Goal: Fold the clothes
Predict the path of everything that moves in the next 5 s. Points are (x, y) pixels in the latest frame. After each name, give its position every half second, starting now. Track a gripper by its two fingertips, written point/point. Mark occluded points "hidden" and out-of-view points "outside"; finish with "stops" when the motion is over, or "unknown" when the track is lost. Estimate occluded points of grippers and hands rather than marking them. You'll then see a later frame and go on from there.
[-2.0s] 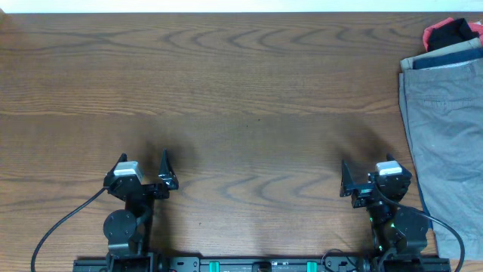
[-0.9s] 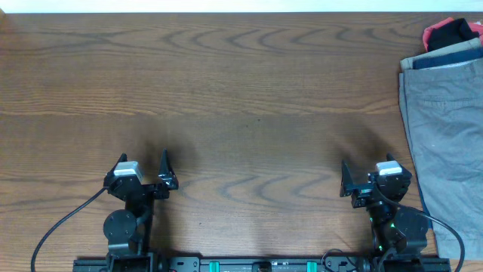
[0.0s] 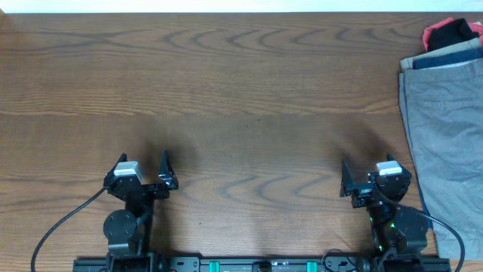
grey shorts: (451, 153) (451, 153) (451, 153) (451, 153) (451, 153) (451, 153) (451, 153) (450, 152) (443, 147) (411, 143) (342, 142)
robot's right gripper: (344, 161)/(385, 155) (320, 170)/(353, 154) (334, 163)/(369, 138) (363, 63)/(412, 60) (382, 68)/(423, 63) (395, 95)/(429, 90) (405, 96)/(417, 95) (410, 96)/(410, 96) (431, 77)/(431, 77) (338, 71)/(338, 71) (218, 111)/(218, 111)

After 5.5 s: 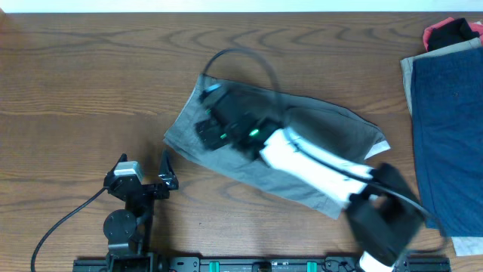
grey shorts: (277, 141) (277, 141) (277, 141) (277, 141) (277, 141) (277, 141) (273, 134) (276, 122) (283, 119) stops
robot's right gripper: (199, 129)/(220, 120) (336, 113)/(376, 123) (354, 144)/(388, 163) (336, 166)/(362, 183) (338, 163)/(358, 177) (343, 168)/(359, 180) (352, 156)/(352, 156) (357, 121)/(357, 121) (358, 98)/(373, 105) (352, 98)/(382, 114) (377, 73)/(409, 91)

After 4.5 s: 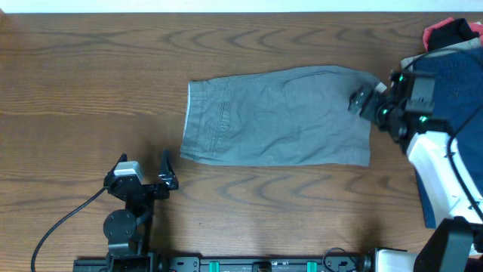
grey shorts: (283, 119) (283, 119) (283, 119) (283, 119) (283, 119) (283, 119) (283, 119) (282, 119) (275, 121) (268, 122) (254, 117)
robot's left gripper: (127, 151)/(165, 152) (127, 151)/(165, 152) (128, 150)/(165, 152) (156, 147)/(189, 161) (160, 113)/(192, 117) (167, 82)/(196, 85) (177, 105)/(202, 103) (187, 113)/(209, 108) (200, 118)/(208, 116) (188, 127)/(189, 127) (132, 100)/(133, 100)
robot's right gripper: (352, 96)/(383, 112) (380, 72)/(413, 89) (390, 71)/(423, 90) stops

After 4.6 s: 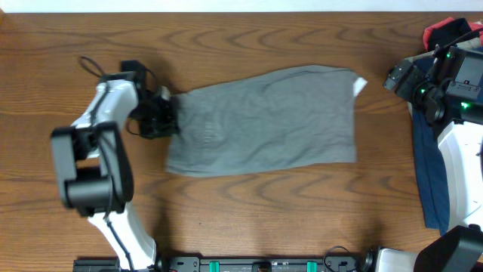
grey shorts: (267, 122) (250, 115) (234, 108) (224, 103) (236, 105) (241, 106) stops
robot's left gripper: (176, 124)/(176, 124) (133, 99)/(134, 98) (183, 95)/(183, 95) (207, 82)/(208, 82) (242, 80)/(243, 80) (255, 91)/(262, 92) (255, 94)/(268, 96) (257, 100)/(264, 101) (279, 126)/(280, 126) (282, 124)/(283, 124) (287, 71)/(289, 72)

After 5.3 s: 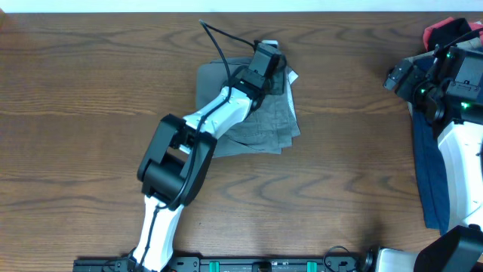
grey shorts: (244, 107) (244, 107) (244, 107) (244, 107) (245, 107) (241, 104) (203, 90) (92, 80) (103, 65) (113, 50) (114, 46)
robot's left gripper: (277, 73)/(280, 74) (274, 76)/(281, 77) (235, 58)/(269, 62) (169, 80)/(198, 73) (192, 106)/(214, 98) (209, 101)/(214, 99) (170, 78)/(170, 77) (67, 102)/(67, 101) (86, 92)/(86, 92) (114, 69)/(114, 68) (112, 65)/(112, 64)

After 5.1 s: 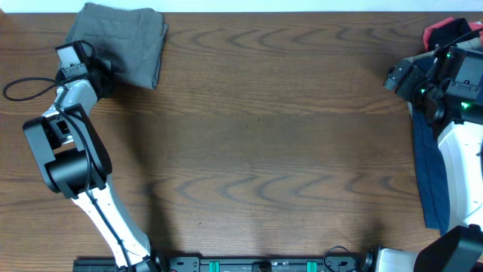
robot's left gripper: (112, 67)/(112, 62) (113, 64)/(114, 56) (119, 80)/(126, 58) (112, 73)/(113, 70) (117, 68)/(117, 68) (127, 78)/(127, 77) (127, 70)/(128, 69) (130, 127)/(155, 101) (126, 138)/(161, 121) (121, 180)/(160, 170) (121, 184)/(160, 176)

